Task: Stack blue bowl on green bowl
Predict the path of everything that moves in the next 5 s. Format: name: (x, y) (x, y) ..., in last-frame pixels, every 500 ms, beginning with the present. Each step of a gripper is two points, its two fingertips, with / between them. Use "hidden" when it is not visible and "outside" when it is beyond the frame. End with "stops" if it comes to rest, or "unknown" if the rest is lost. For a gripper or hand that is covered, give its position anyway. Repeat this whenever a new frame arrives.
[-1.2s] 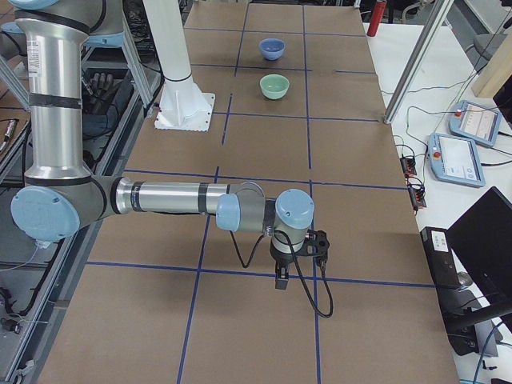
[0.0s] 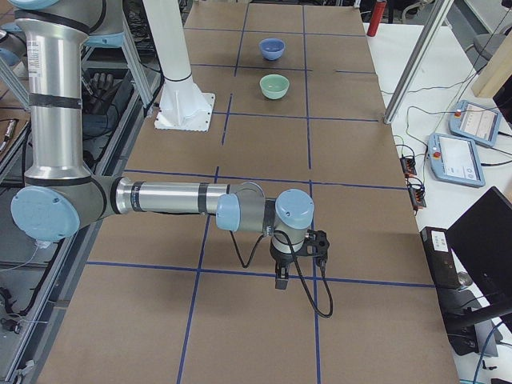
blue bowl: (272, 49) (272, 49) (272, 49) (273, 49) (274, 49) (274, 56) (274, 65) (274, 73) (274, 78) (274, 81) (274, 83)
left gripper: outside outside (276, 37)/(276, 32) (275, 39)/(275, 35) (274, 41)/(274, 39) (272, 49)/(271, 47) (270, 57)/(269, 55) (268, 66)/(266, 64) (267, 70)/(266, 68) stops

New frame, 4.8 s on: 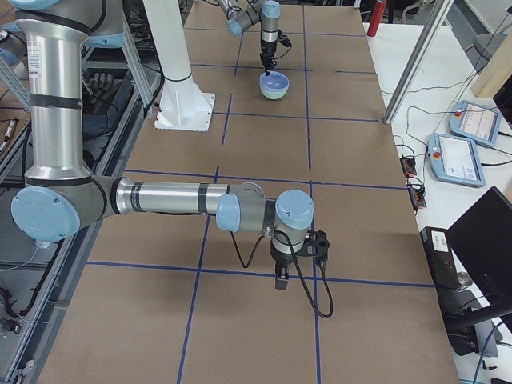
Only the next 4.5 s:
left gripper: (268, 75)/(266, 74) (273, 68)/(266, 62) (280, 43)/(279, 37) outside outside outside outside outside outside outside

